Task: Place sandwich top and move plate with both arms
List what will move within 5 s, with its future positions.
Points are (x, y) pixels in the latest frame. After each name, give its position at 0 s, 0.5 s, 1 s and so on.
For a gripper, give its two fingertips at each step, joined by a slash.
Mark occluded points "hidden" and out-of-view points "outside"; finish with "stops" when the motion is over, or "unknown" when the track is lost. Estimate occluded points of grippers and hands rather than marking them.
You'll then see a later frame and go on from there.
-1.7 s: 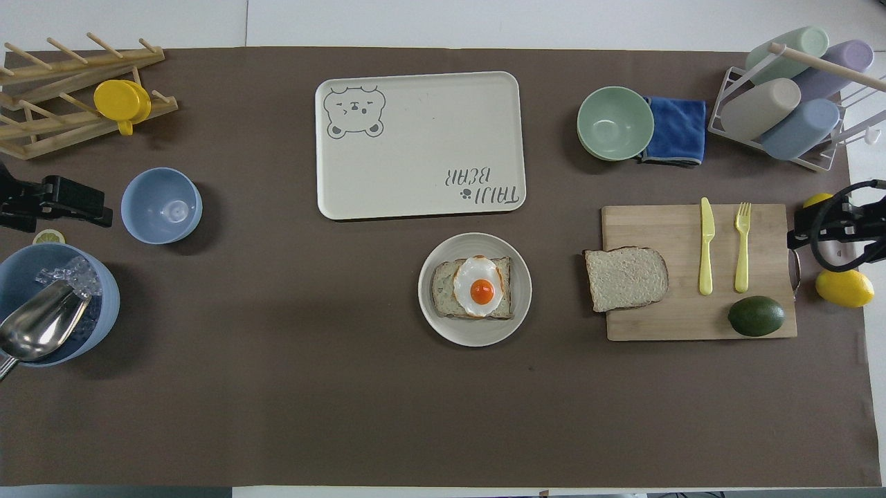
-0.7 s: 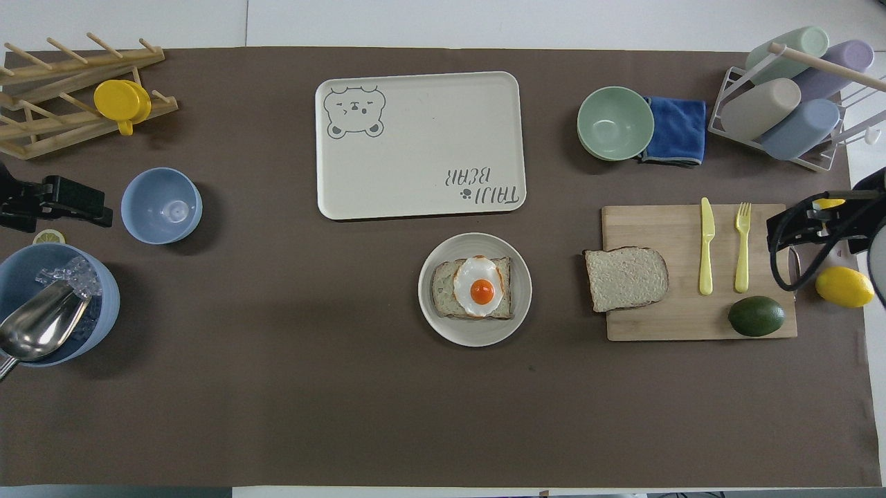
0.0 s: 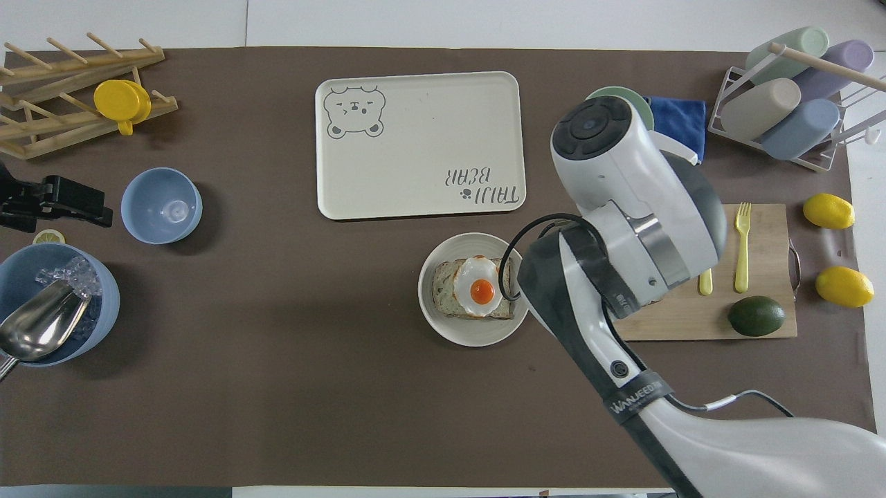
plain bread slice: hidden (626, 278) (626, 278) (626, 278) (626, 278) (626, 278) (626, 278) (626, 278) (576, 274) (529, 268) hidden
robot's right gripper: (675, 248)/(612, 255) (622, 264)/(569, 272) (621, 279)/(578, 286) (614, 281)/(577, 287) (620, 286)/(584, 291) (621, 290)/(586, 295) (623, 292)/(590, 297) (614, 295)/(605, 296) (588, 292)/(582, 293) (552, 290)/(545, 291) (496, 288)/(490, 288)

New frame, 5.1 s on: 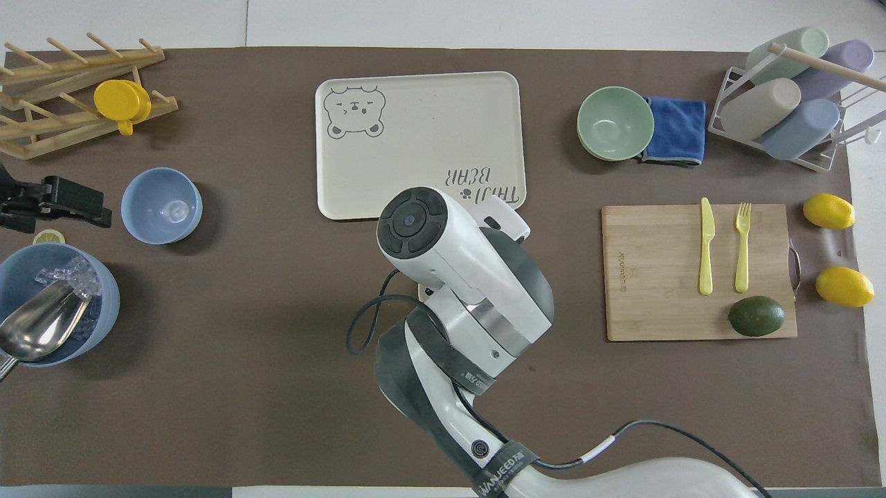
robot's left gripper: (102, 216)/(29, 222) (101, 216)/(29, 223) (101, 217)/(29, 223) (112, 213)/(42, 221) (136, 212)/(70, 221) (135, 212)/(70, 220) (213, 200)/(156, 214) (333, 215)/(284, 227) (398, 255)/(351, 261) (421, 276)/(377, 276) (433, 281)/(397, 282)
robot's right gripper: (495, 289)/(489, 289) (490, 287)/(484, 286) (486, 285)/(470, 285) (485, 288)/(453, 287) (471, 287)/(436, 285) (479, 272)/(439, 267) (627, 232)/(564, 225) (757, 247)/(683, 237) (805, 252)/(732, 240) (826, 252)/(753, 239) (831, 247)/(758, 235)

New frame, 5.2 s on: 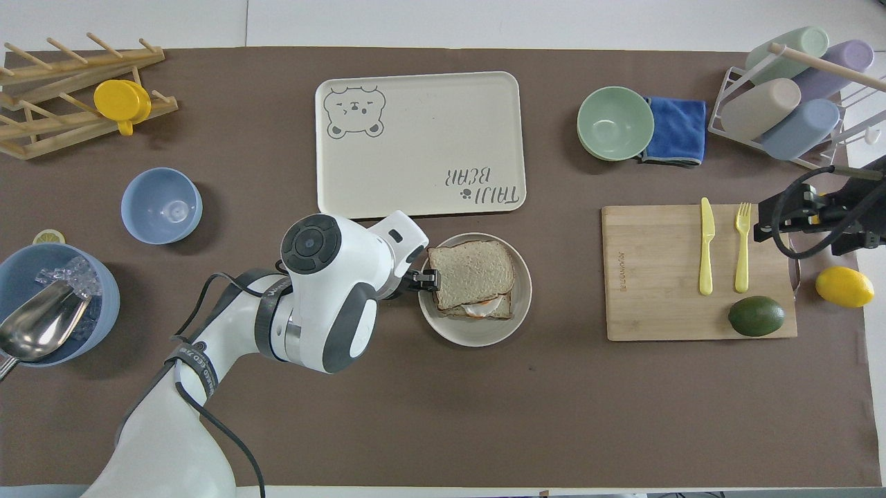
plain bread slice: (471, 274) (471, 274) (469, 271) (443, 234) (396, 161) (391, 128) (410, 137) stops
round white plate: (475, 289) (475, 289) (475, 288) (450, 253) (408, 181) (401, 146) (419, 155) stops
bread slice with fried egg: (473, 288) (473, 288) (473, 286) (450, 251) (408, 180) (401, 146) (418, 155) stops
robot's left gripper: (431, 282)/(398, 282) (426, 284)/(415, 284) (422, 284)/(421, 284) (395, 256)/(393, 256) (344, 189)/(342, 189) (347, 152)/(345, 153) (366, 156)/(365, 156) (376, 153)/(355, 158) (338, 129)/(294, 143) (224, 121)/(173, 139) (144, 141)/(83, 159)
robot's right gripper: (832, 245)/(759, 233) (837, 240)/(763, 231) (839, 238)/(765, 232) (839, 238)/(765, 233) (849, 249)/(773, 245) (849, 248)/(773, 247) (850, 242)/(775, 242) (850, 241)/(775, 241) (851, 235)/(776, 236) stops

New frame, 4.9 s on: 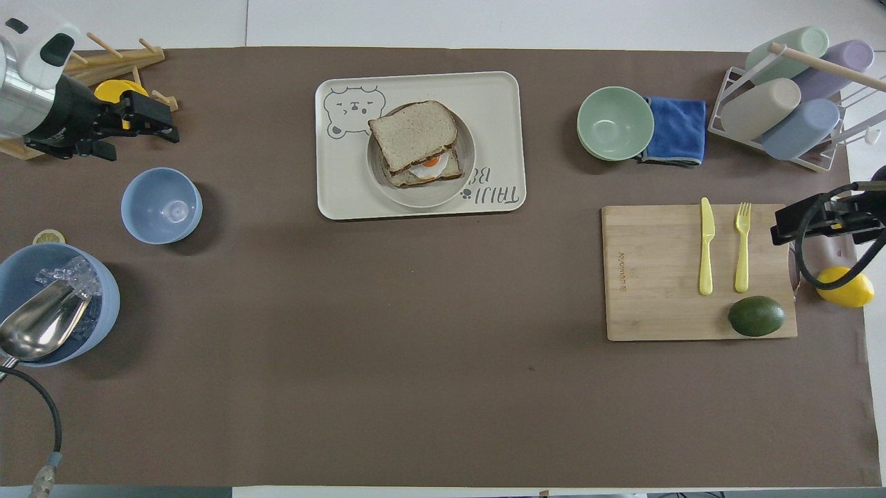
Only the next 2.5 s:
robot's left gripper: (170, 132)/(112, 150) (83, 197)/(10, 215) (107, 252)/(29, 263) (105, 219)/(29, 231) (112, 214)/(37, 223) (100, 215)/(23, 222)

